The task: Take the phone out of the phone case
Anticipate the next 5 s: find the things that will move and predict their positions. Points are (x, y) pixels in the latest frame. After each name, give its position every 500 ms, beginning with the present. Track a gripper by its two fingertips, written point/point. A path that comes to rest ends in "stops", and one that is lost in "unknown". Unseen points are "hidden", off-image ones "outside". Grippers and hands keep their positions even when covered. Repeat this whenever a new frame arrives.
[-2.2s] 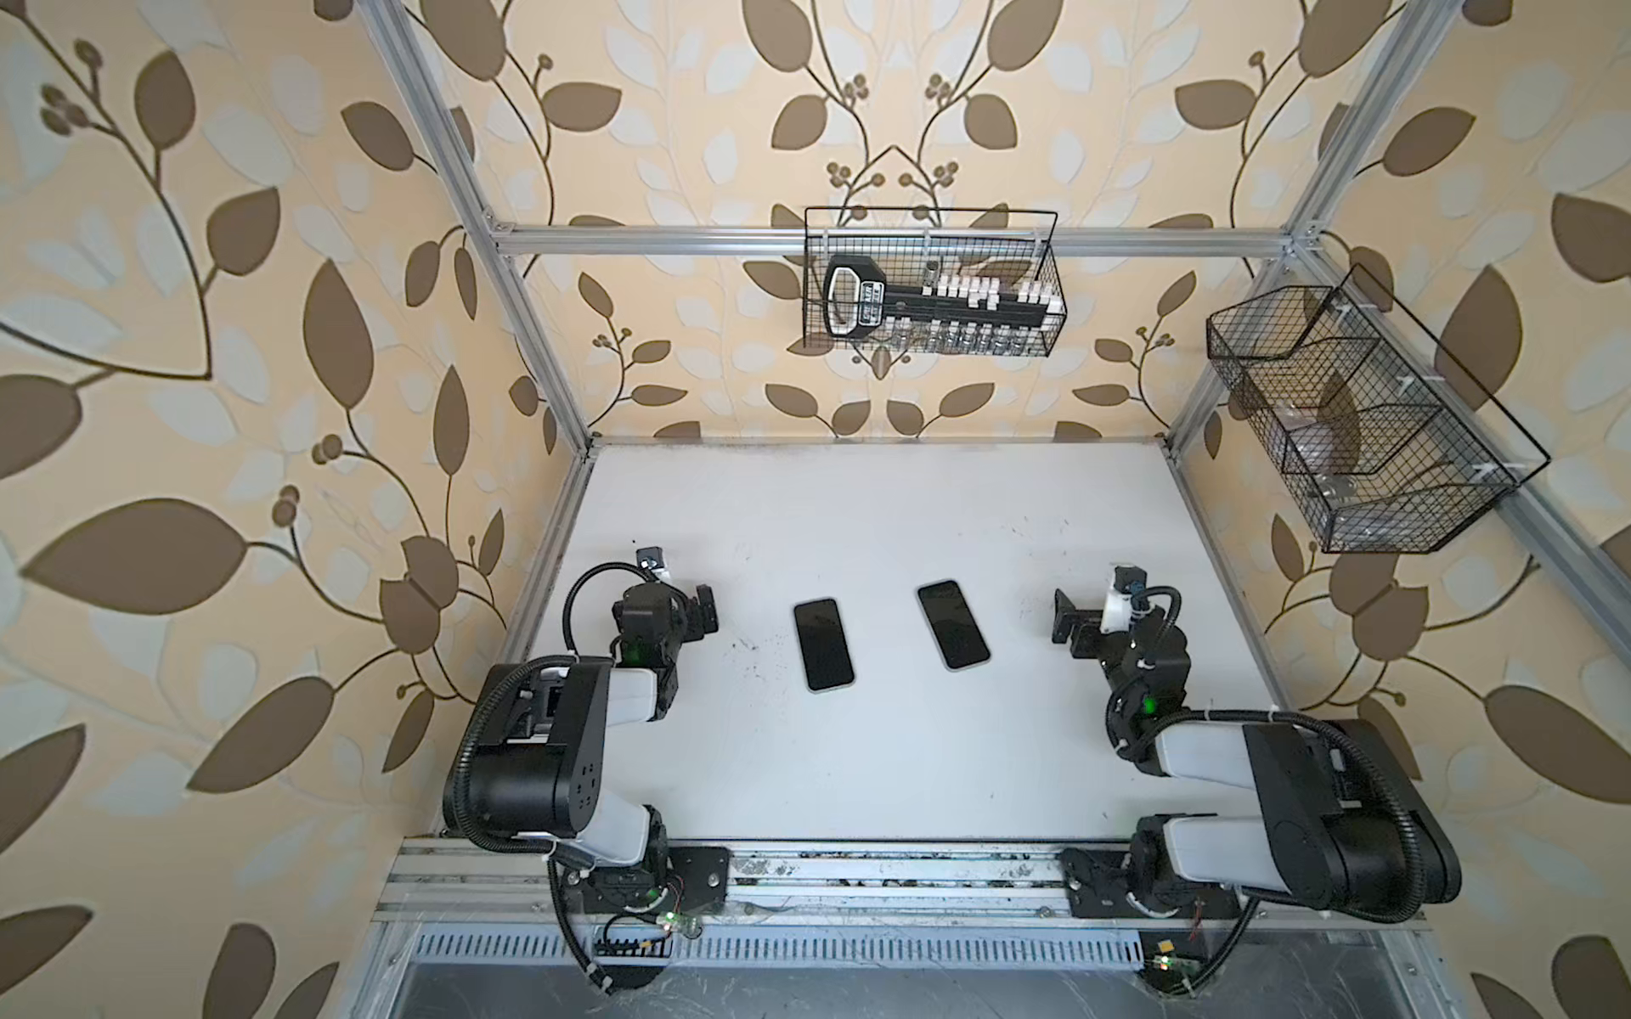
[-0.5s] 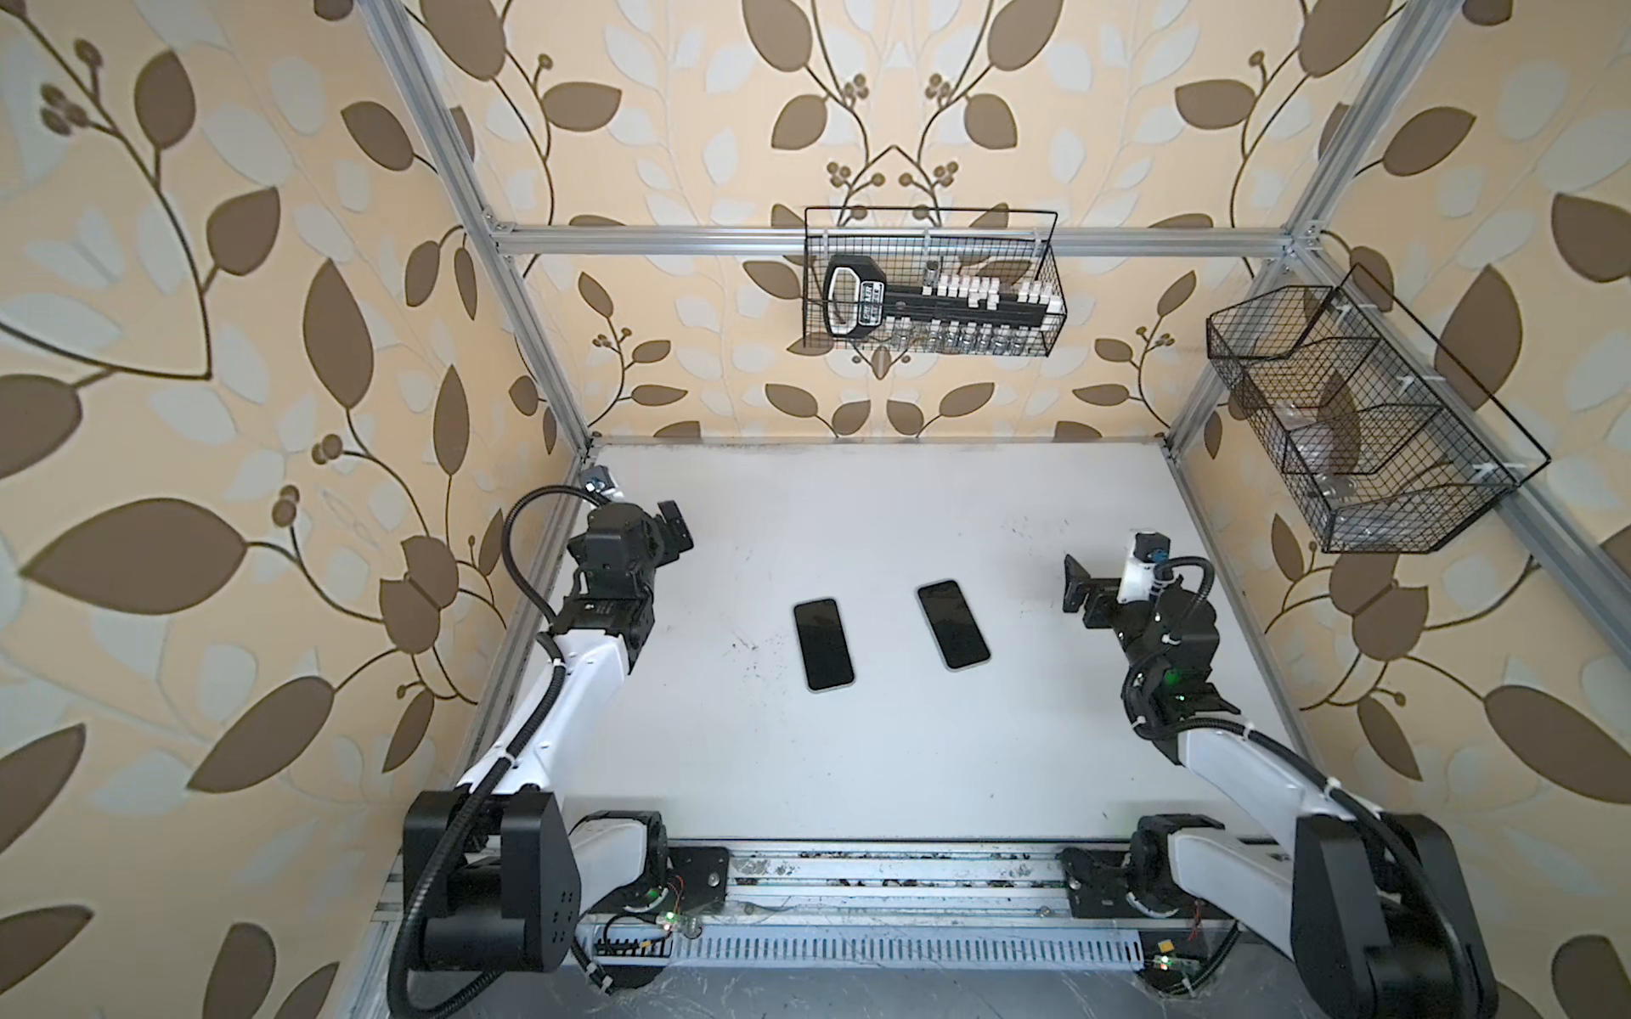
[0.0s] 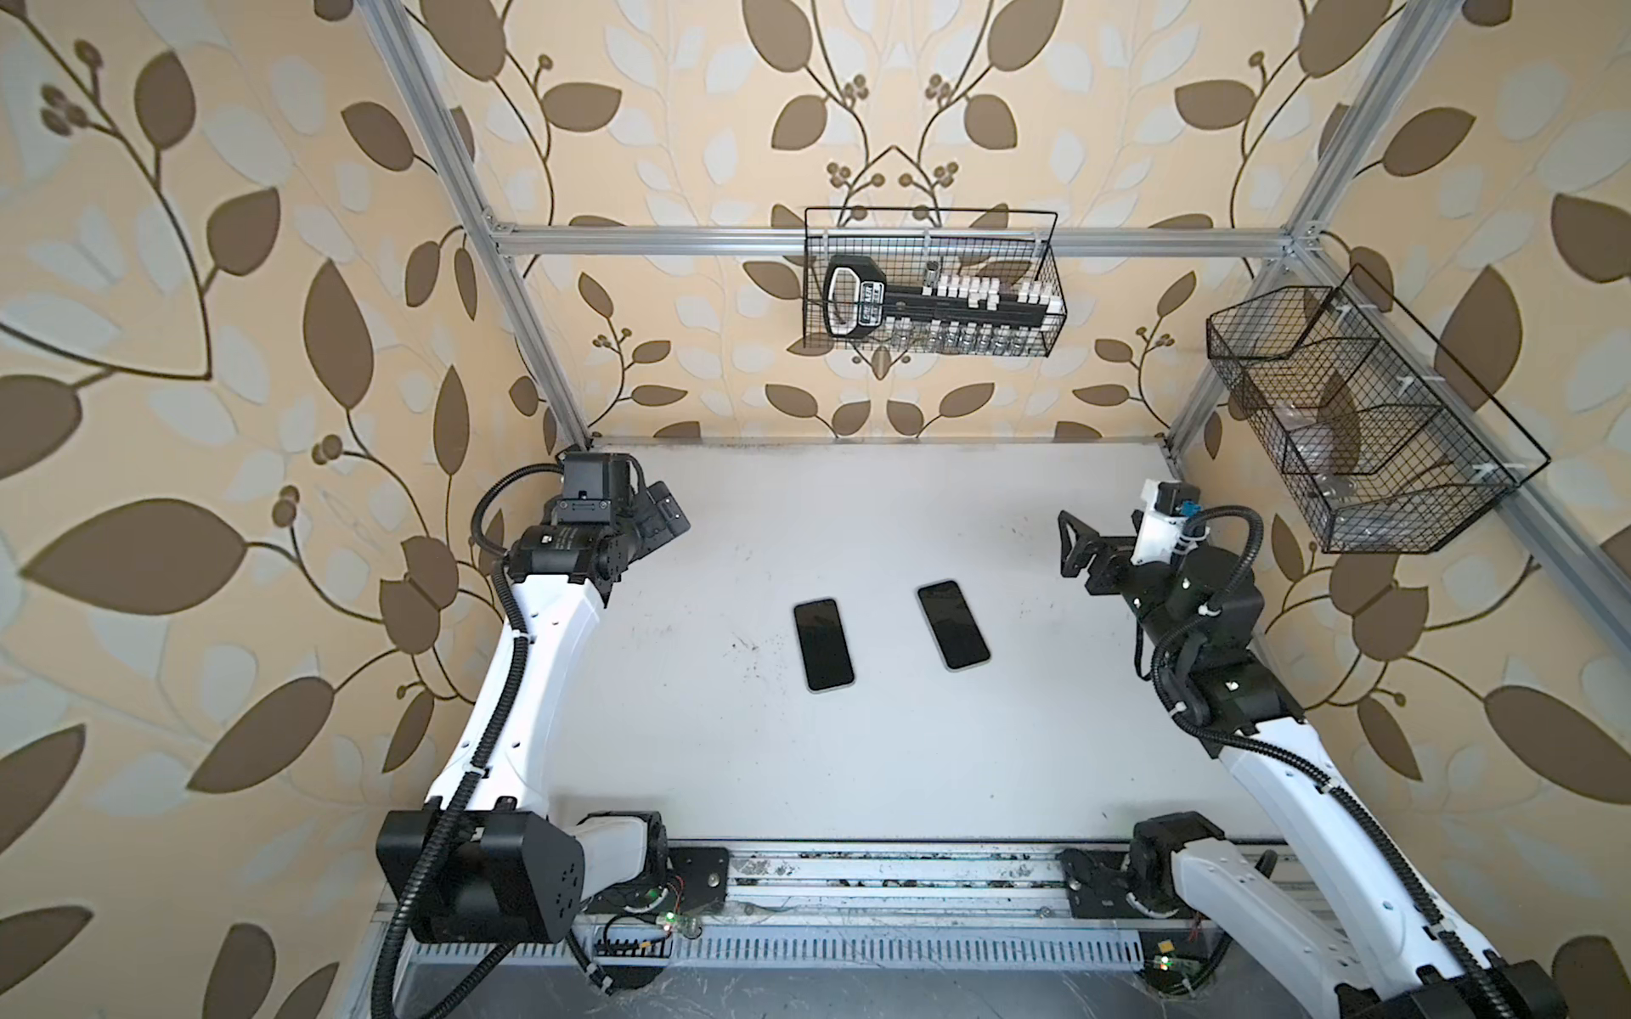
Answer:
robot's left gripper: (609, 548)/(672, 512) (642, 615)/(704, 572) (716, 643)/(781, 614) (762, 636)/(825, 618) (775, 641)/(836, 627) (785, 638)/(845, 626) stops
robot's right gripper: (1064, 515)/(1133, 515) (1051, 542)/(1118, 544) (973, 591)/(1032, 572) (939, 659)/(994, 633) (958, 652)/(1013, 631) stops

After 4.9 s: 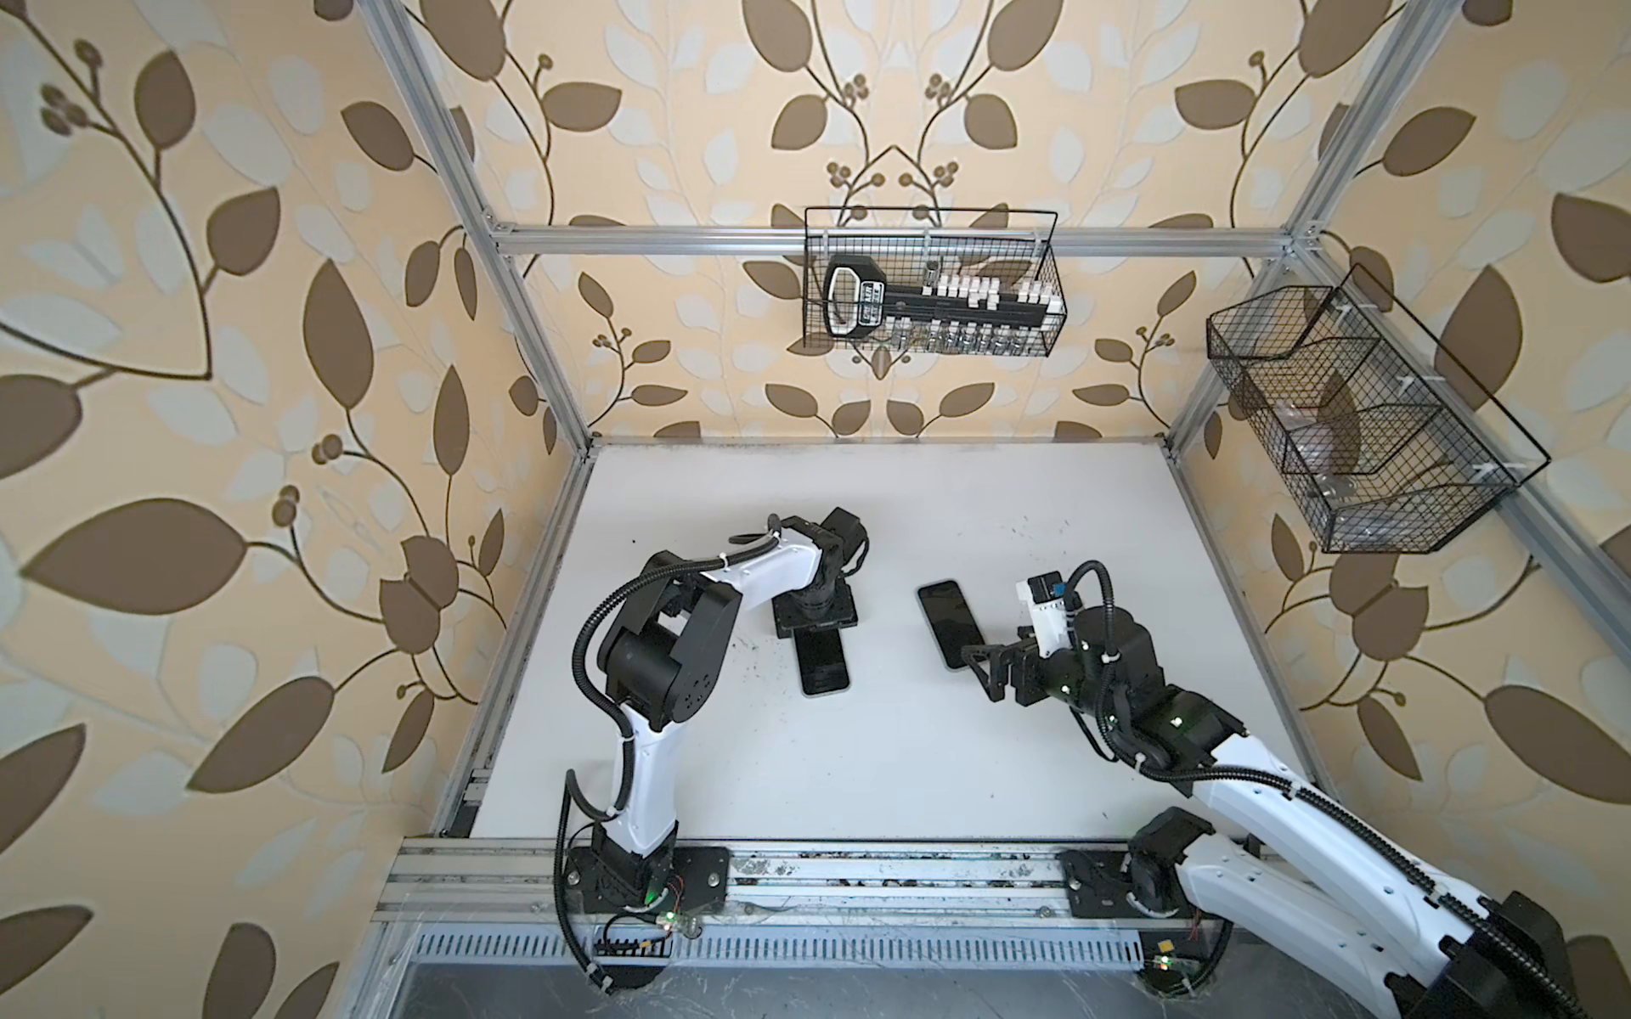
black phone in a pale blue case: (818, 650) (815, 647) (818, 638) (821, 628) (825, 620) (828, 615) (828, 618) (828, 622) (833, 614) (861, 586) (871, 580)
robot's left gripper: (795, 635)/(841, 628) (791, 630)/(838, 622) (794, 624)/(841, 616) (796, 612)/(845, 603) (801, 603)/(851, 589) (801, 601)/(851, 583) (802, 607)/(851, 588) (802, 603)/(852, 584) (790, 593)/(854, 569) (750, 547)/(795, 520) (808, 537)/(824, 518)
robot's right gripper: (965, 652)/(1017, 634) (955, 662)/(1005, 641) (928, 683)/(973, 658) (892, 686)/(938, 659) (866, 672)/(904, 657) (847, 655)/(871, 647) (841, 646)/(850, 643) (844, 643)/(847, 643) (849, 637)/(851, 637) (877, 615)/(878, 616) (891, 609)/(891, 610)

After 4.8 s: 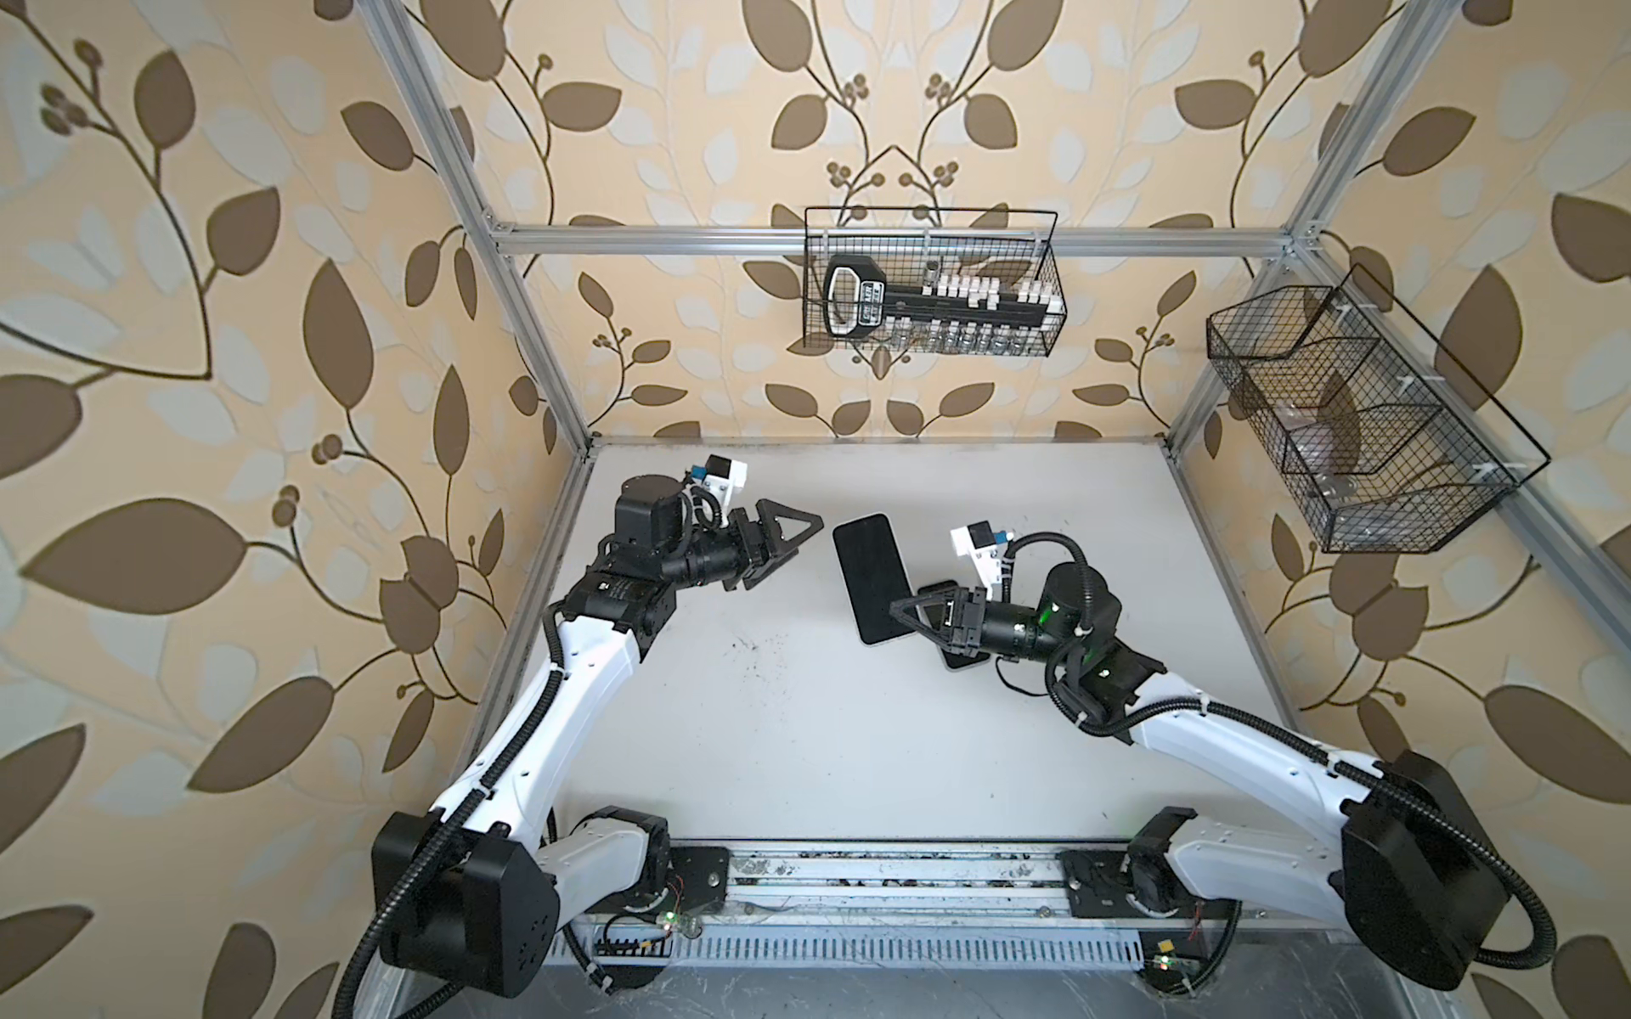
black phone in a pale blue case: (874, 578) (866, 585) (861, 587) (857, 585) (850, 583) (847, 585) (849, 583) (851, 583) (844, 552) (846, 541) (849, 532)
robot's left gripper: (797, 547)/(820, 523) (815, 545)/(828, 532) (817, 551)/(830, 539) (821, 553)/(829, 544) (825, 554)/(829, 548) (828, 562)/(833, 557) (831, 560)/(834, 555) (833, 554)/(835, 552) (823, 530)/(825, 526) (814, 507)/(815, 503) (820, 516)/(821, 513)

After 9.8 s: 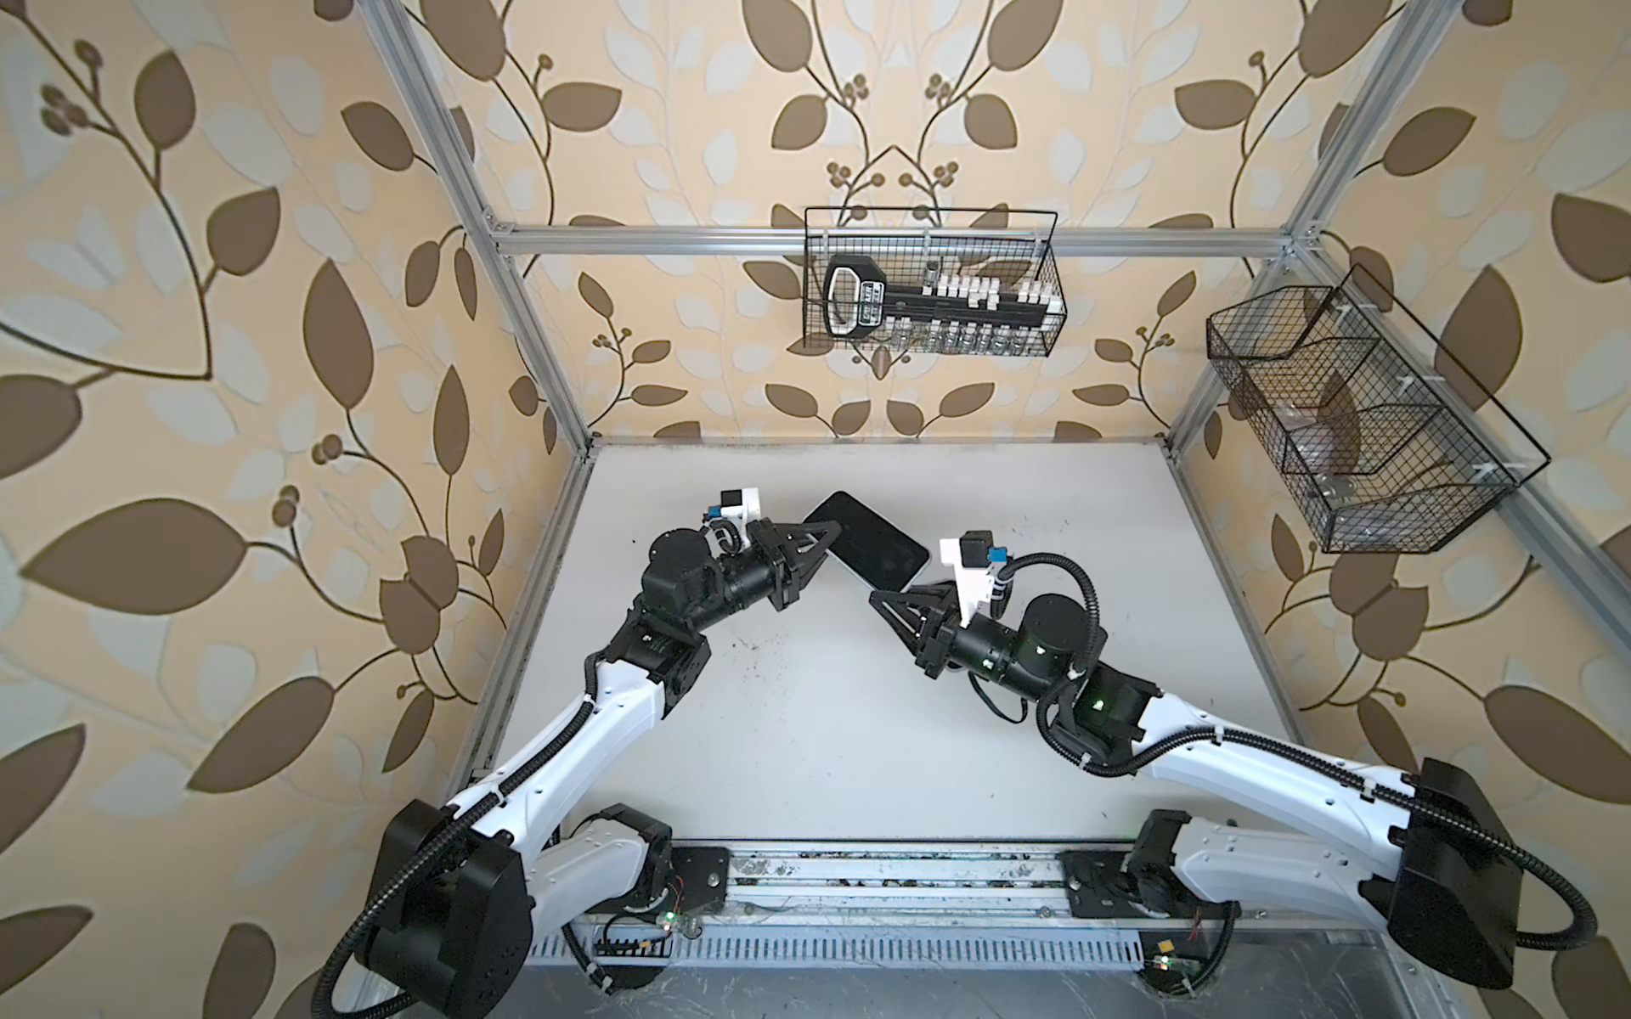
robot's left gripper: (832, 532)/(832, 526) (833, 534)/(833, 528) (835, 534)/(835, 528) (809, 525)/(809, 519) (823, 507)/(824, 502) (846, 508)/(847, 506) (839, 498)/(840, 495) stops
robot's right gripper: (875, 596)/(881, 590) (877, 596)/(885, 589) (881, 601)/(889, 594) (907, 617)/(915, 610) (954, 594)/(971, 586) (946, 608)/(952, 598) (891, 640)/(896, 627) (883, 602)/(888, 589) (877, 594)/(882, 583) stops

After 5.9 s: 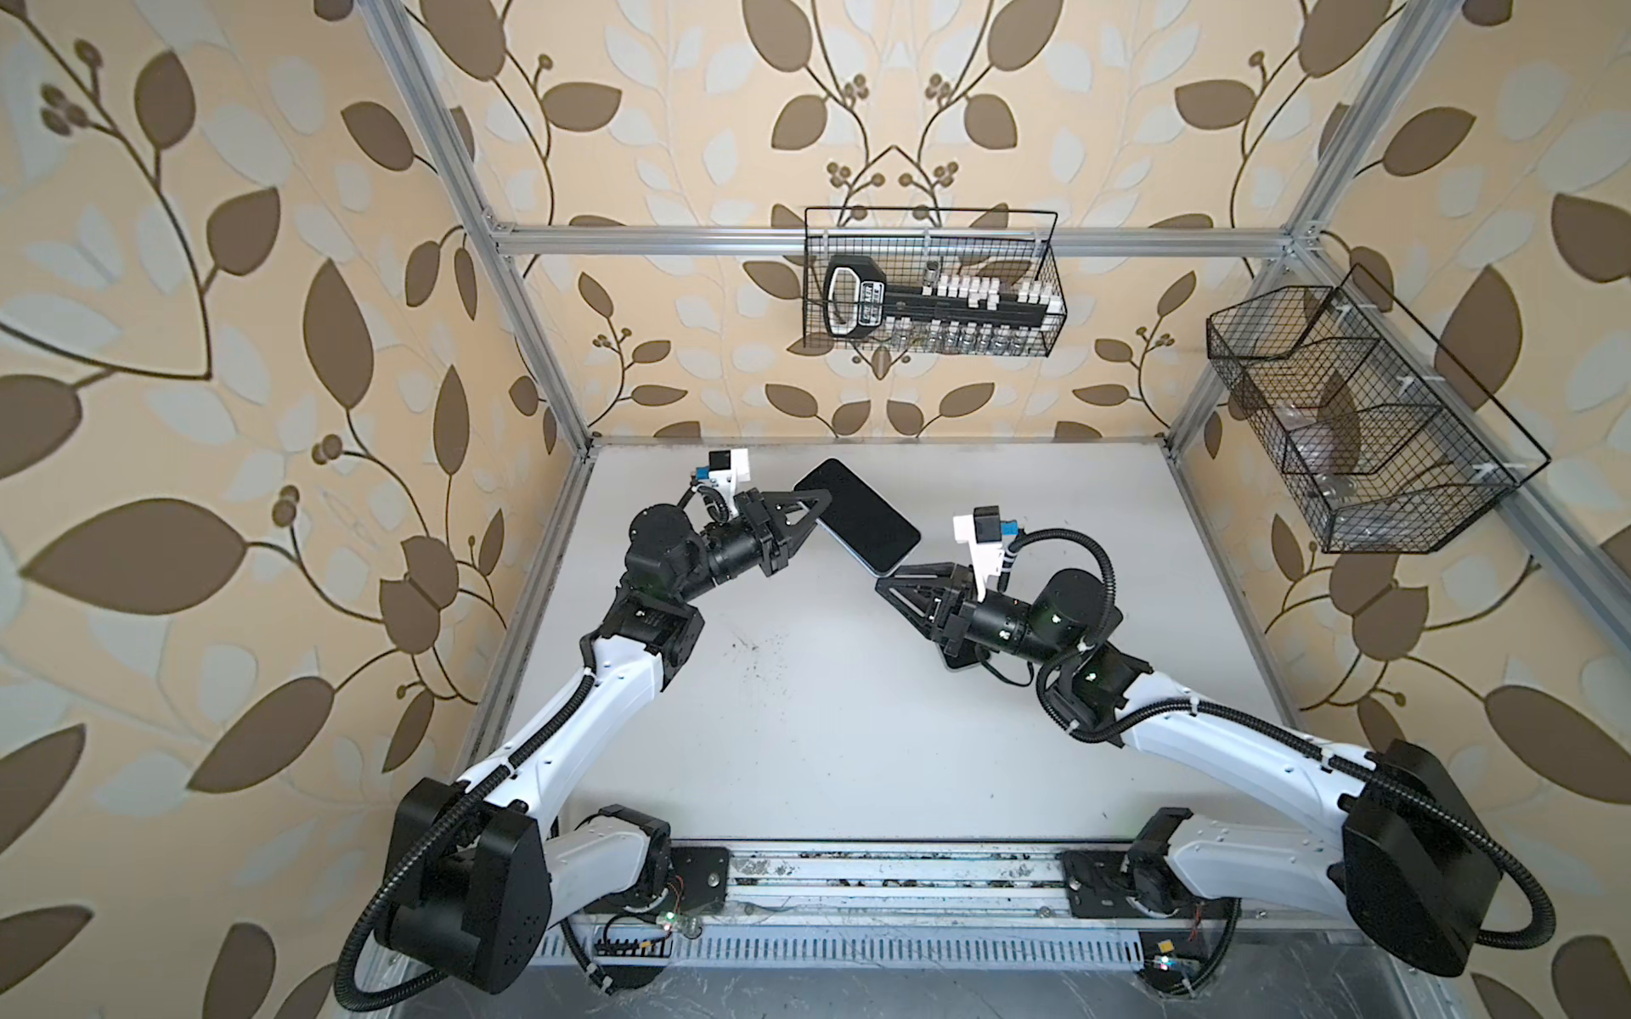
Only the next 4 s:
black phone in a pale blue case: (856, 517) (859, 517) (856, 515) (858, 523) (870, 525) (884, 525) (877, 553) (877, 566) (877, 568)
robot's left gripper: (829, 500)/(830, 496) (831, 500)/(831, 496) (829, 501)/(829, 496) (830, 508)/(830, 503) (850, 492)/(851, 488) (867, 494)/(868, 494) (866, 522)/(868, 523) (866, 535)/(868, 535) (867, 536)/(868, 537)
robot's right gripper: (878, 583)/(883, 573) (876, 581)/(880, 573) (875, 581)/(877, 577) (877, 587)/(882, 578) (982, 560)/(992, 548) (971, 522)/(975, 517) (944, 606)/(946, 587) (915, 645)/(913, 625) (909, 634)/(907, 623)

